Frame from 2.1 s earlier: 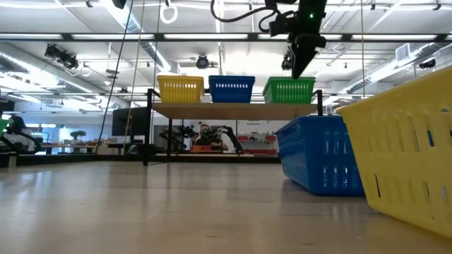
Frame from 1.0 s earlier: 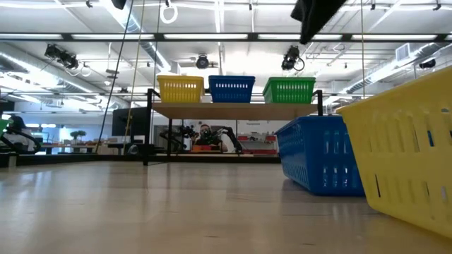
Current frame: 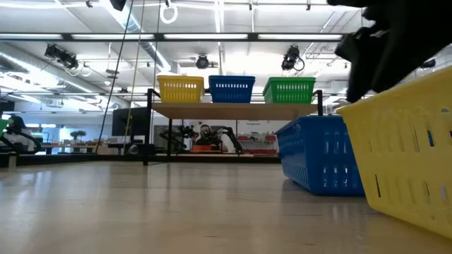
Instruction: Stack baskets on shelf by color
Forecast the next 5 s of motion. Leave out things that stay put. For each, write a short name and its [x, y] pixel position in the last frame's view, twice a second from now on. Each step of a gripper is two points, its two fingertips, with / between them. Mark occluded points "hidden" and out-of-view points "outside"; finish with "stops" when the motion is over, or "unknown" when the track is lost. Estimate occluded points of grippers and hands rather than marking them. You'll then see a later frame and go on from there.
blue plastic basket: [335, 155] [335, 155] [325, 155] [317, 154] [316, 154] [317, 154] [310, 145] [258, 75] [228, 42] [227, 49] [234, 58]
robot's right gripper: [377, 92]/[352, 101] [334, 135]/[320, 137] [314, 160]/[307, 154] [307, 140]/[303, 134] [351, 122]/[335, 122] [349, 144]/[334, 140] [334, 151]/[333, 151] [267, 67]/[267, 67] [229, 36]/[229, 36] [231, 58]/[231, 58] [235, 63]/[235, 63]

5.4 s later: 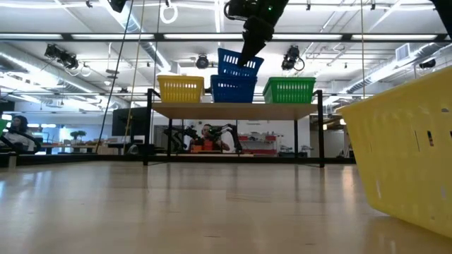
blue plastic basket: [239, 65] [237, 68] [235, 85] stops
robot's right gripper: [240, 66]/[240, 66] [239, 66]/[239, 66] [237, 64]/[238, 65] [245, 83]/[245, 83] [239, 80]/[239, 80] [239, 79]/[239, 79] [238, 79]/[238, 79] [239, 79]/[239, 79] [240, 80]/[241, 79] [238, 77]/[238, 76] [239, 75]/[239, 73]

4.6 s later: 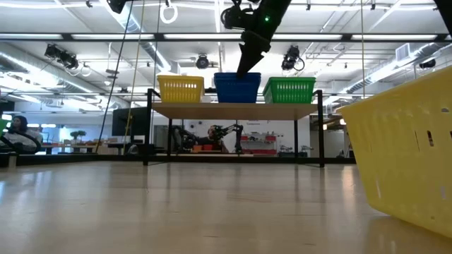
yellow plastic basket: [417, 152] [417, 152] [417, 152] [417, 152] [417, 152] [408, 154] [399, 155] [349, 154] [289, 154] stops
robot's right gripper: [238, 77]/[239, 76] [235, 68]/[236, 67] [254, 50]/[253, 54] [331, 64]/[321, 73] [450, 62]/[411, 83] outside/[414, 128] [387, 140]/[366, 139] [294, 138]/[292, 132] [263, 132]/[266, 125] [299, 105]/[293, 106] [360, 123]/[348, 119]

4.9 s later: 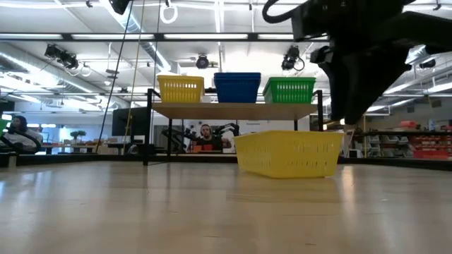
yellow plastic basket: [289, 154] [289, 154] [288, 154] [288, 154] [288, 154] [289, 141] [294, 109] [288, 68] [238, 19] [207, 20] [196, 29]
robot's left gripper: outside outside outside [301, 86]/[310, 78] [296, 126]/[309, 122] [291, 145]/[301, 141] [291, 136]/[292, 136] [289, 39]/[289, 38] outside outside [192, 15]/[192, 15]
robot's right gripper: [351, 122]/[339, 119] [429, 99]/[411, 96] outside outside outside outside outside outside [423, 23]/[414, 22] [382, 67]/[378, 61] [362, 50]/[358, 44]

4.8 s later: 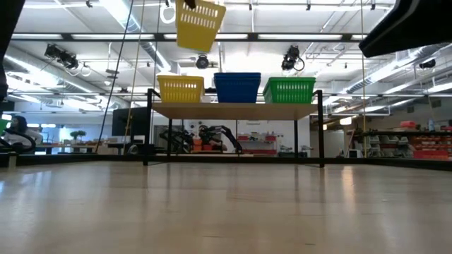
yellow plastic basket: [199, 25] [193, 35] [188, 45] [185, 54] [188, 61] [190, 64] [192, 65] [190, 74] [188, 83] [183, 84] [180, 85]
robot's left gripper: [193, 9]/[193, 9] [189, 21]/[189, 21] [190, 22]/[190, 21] [175, 45]/[175, 45] [176, 55]/[176, 55] [181, 52]/[181, 52] [184, 53]/[184, 53] [180, 68]/[180, 68] [176, 76]/[176, 76] [169, 79]/[169, 78] [173, 69]/[172, 68]
robot's right gripper: [365, 55]/[362, 49] [341, 47]/[334, 41] [269, 51]/[261, 50] outside outside outside/[263, 2] [264, 6]/[262, 8] [262, 14]/[261, 16] [263, 15]/[261, 17] stops

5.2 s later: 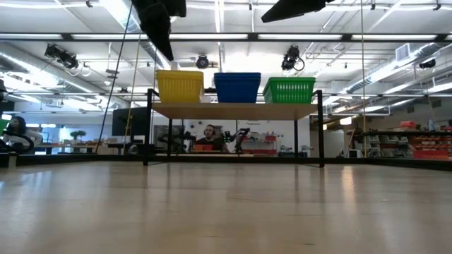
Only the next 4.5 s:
green plastic basket: hidden hidden hidden hidden hidden [9, 117] [13, 151] [13, 151] [16, 151] [35, 151]
robot's left gripper: [172, 61]/[172, 60] [146, 34]/[144, 30] outside outside outside outside outside outside outside outside
robot's right gripper: [266, 19]/[263, 21] [272, 25]/[269, 27] [279, 25]/[275, 31] [290, 44]/[284, 51] stops

